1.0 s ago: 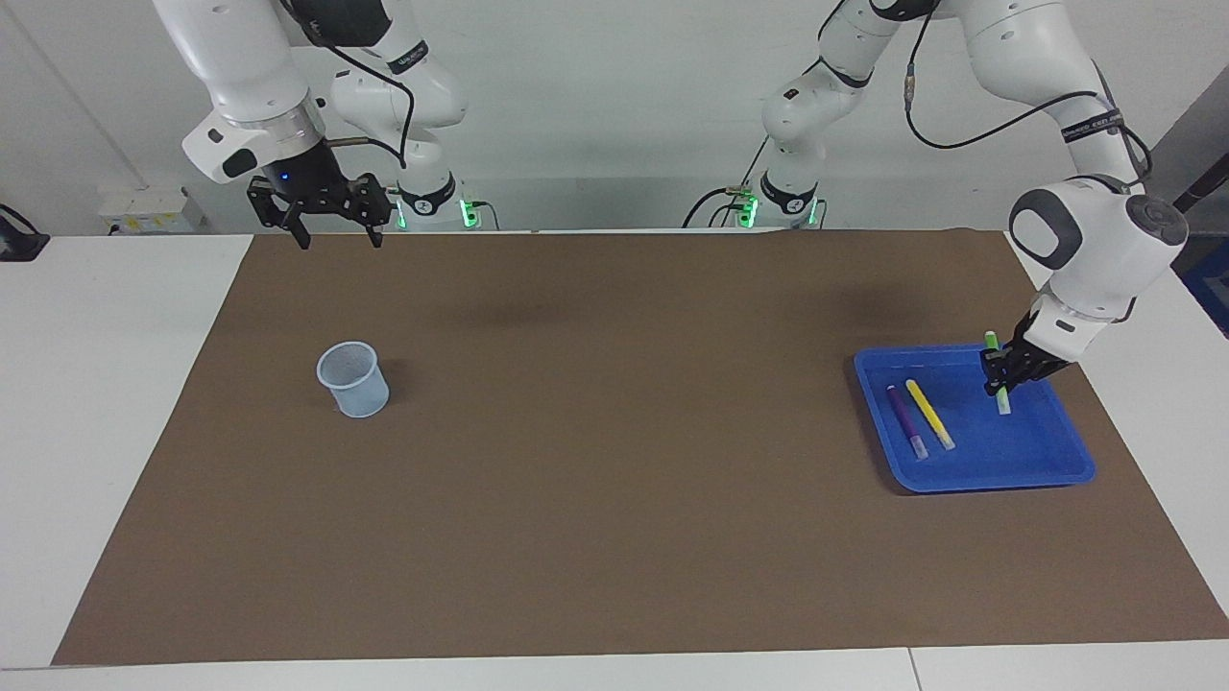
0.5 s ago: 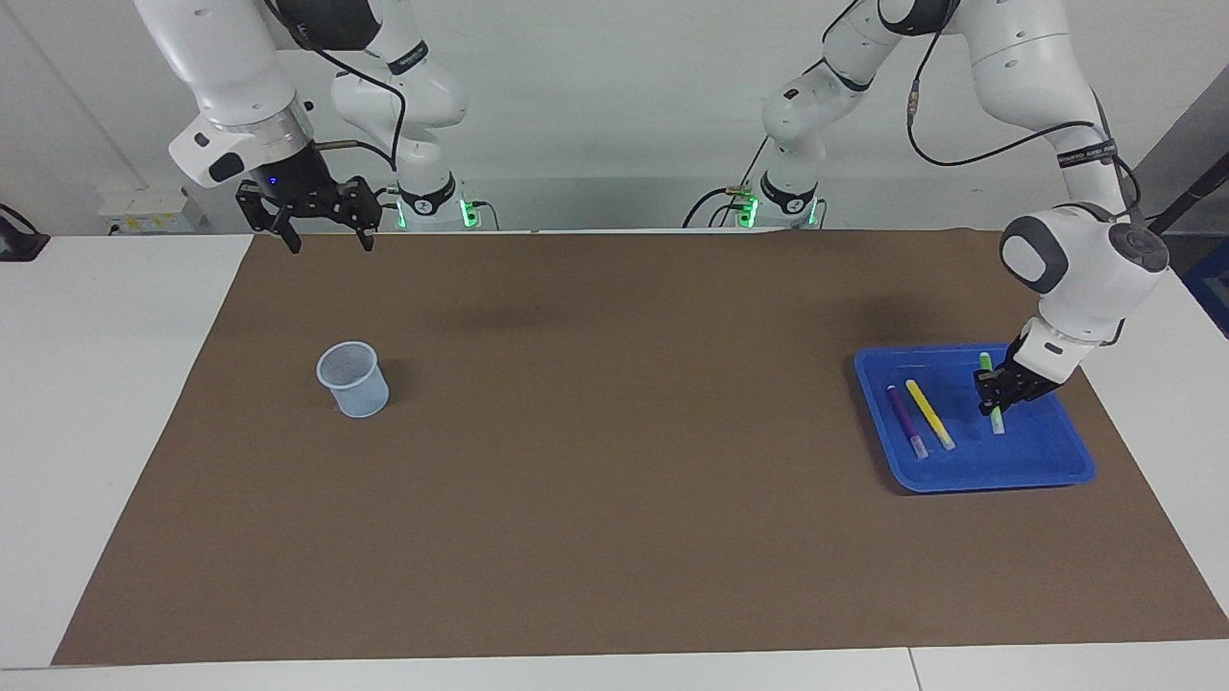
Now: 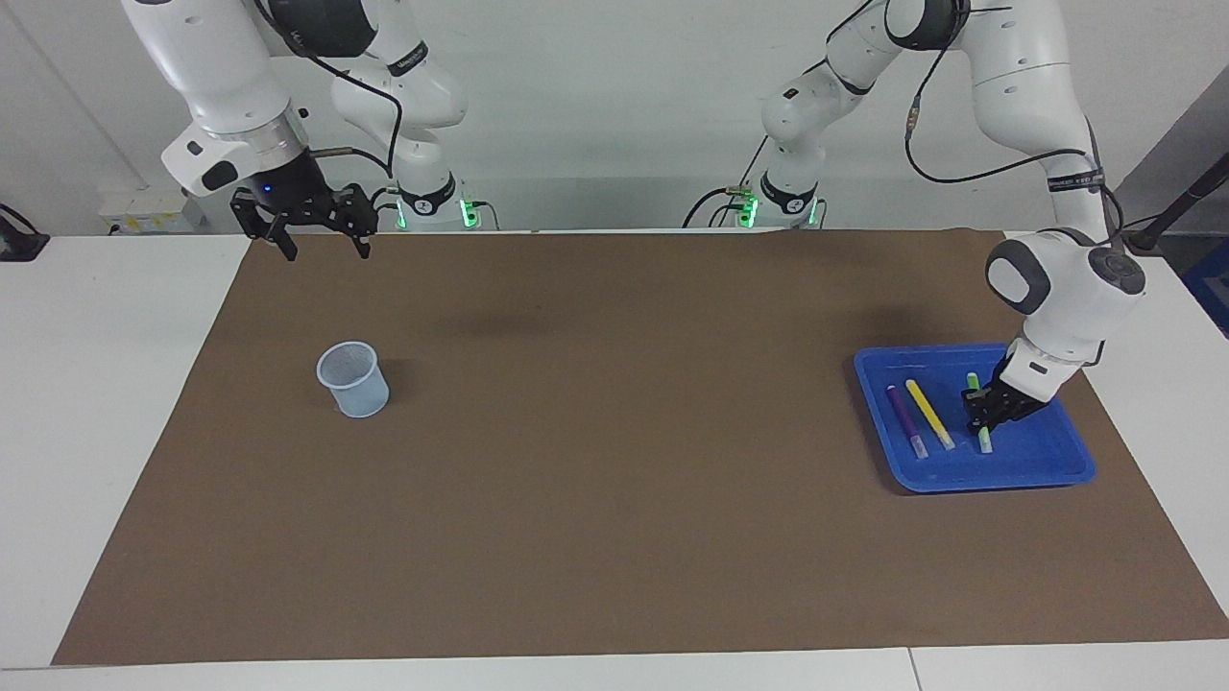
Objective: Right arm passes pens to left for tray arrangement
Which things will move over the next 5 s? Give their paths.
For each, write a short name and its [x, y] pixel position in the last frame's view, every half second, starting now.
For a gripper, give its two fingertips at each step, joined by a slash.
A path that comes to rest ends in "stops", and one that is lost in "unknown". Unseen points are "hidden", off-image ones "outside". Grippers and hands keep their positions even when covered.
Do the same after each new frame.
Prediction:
robot's left gripper: [977, 431]/[987, 431] [977, 434]/[987, 434] [978, 435]/[989, 435] [974, 436]/[996, 435] [970, 435]/[1002, 434] [969, 436]/[1005, 434] [968, 434]/[1005, 432] [979, 414]/[1017, 412] [1001, 375]/[1049, 372] [1012, 357]/[1064, 354] [991, 339]/[1051, 335]

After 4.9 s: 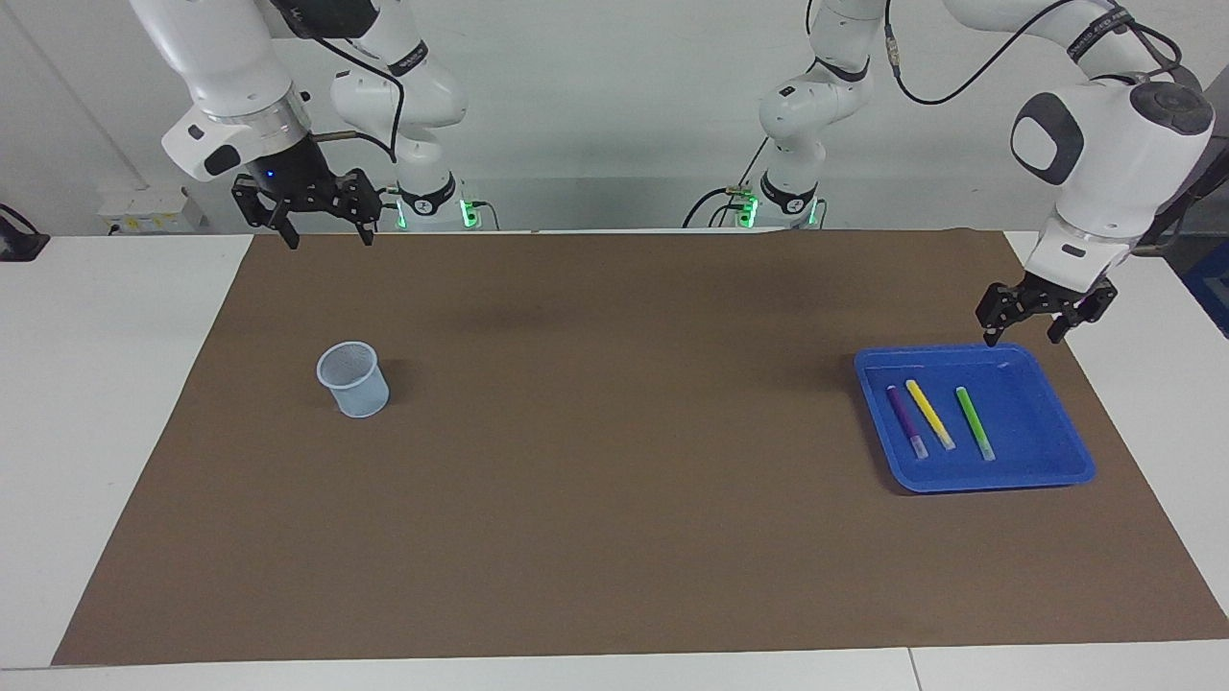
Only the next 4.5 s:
robot's left gripper: [996, 342]/[1056, 339] [971, 322]/[1030, 318] [964, 295]/[1030, 292] [987, 261]/[1056, 257] [998, 244]/[1069, 240] [993, 245]/[1064, 242] [975, 257]/[1045, 255] [957, 270]/[1026, 269] stops

